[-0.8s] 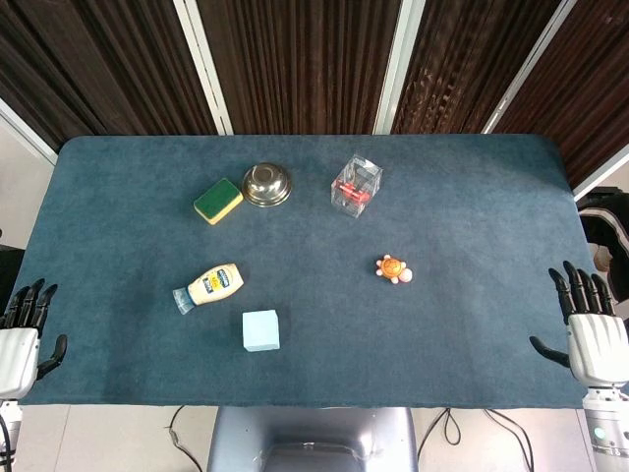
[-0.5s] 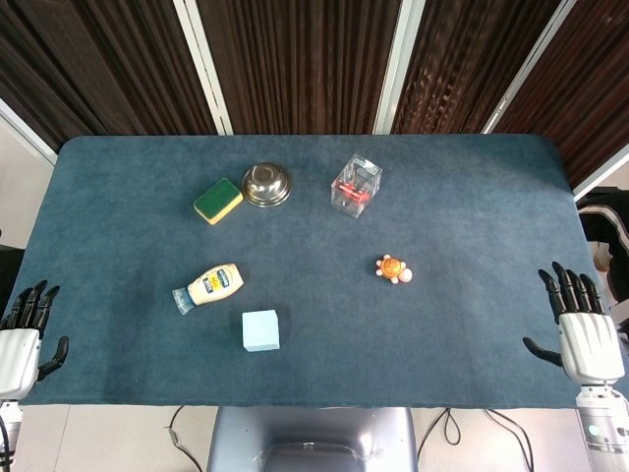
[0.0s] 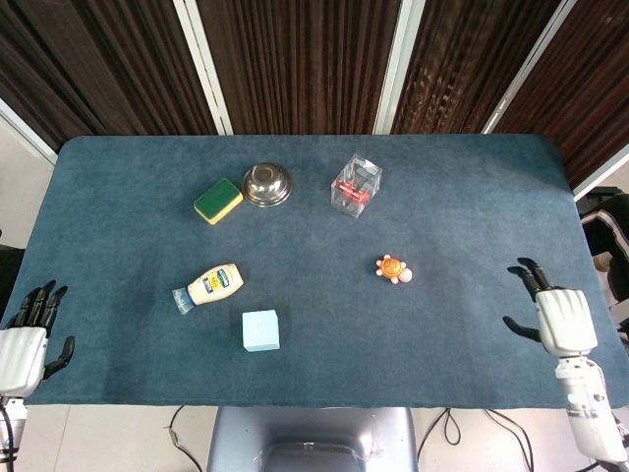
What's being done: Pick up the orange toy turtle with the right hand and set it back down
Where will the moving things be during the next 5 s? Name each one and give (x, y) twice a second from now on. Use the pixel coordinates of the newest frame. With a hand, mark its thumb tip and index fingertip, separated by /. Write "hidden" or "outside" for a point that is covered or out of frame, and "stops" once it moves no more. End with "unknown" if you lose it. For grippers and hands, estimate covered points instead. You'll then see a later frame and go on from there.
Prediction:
orange toy turtle: (393, 269) (393, 269) (393, 269) (393, 269) (396, 269) (399, 269) (404, 270) (413, 273) stops
right robot hand: (504, 318)/(508, 268) (443, 294)/(439, 262) (411, 285)/(406, 255) (383, 282)/(379, 258) (388, 279)/(383, 259) (391, 277)/(386, 260) (396, 277)/(391, 259) (408, 290)/(397, 242) (410, 292)/(403, 254) (406, 285)/(402, 260) (403, 280)/(402, 265)

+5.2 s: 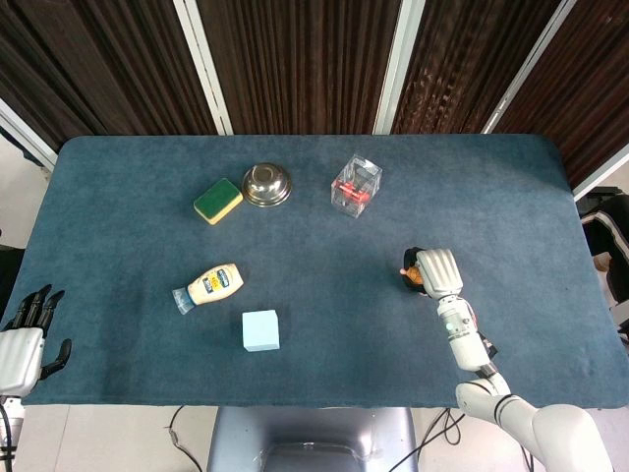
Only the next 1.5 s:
right robot hand: (404, 278)/(404, 265) (406, 277)/(407, 265) (413, 289)/(410, 232) (456, 310)/(456, 246)

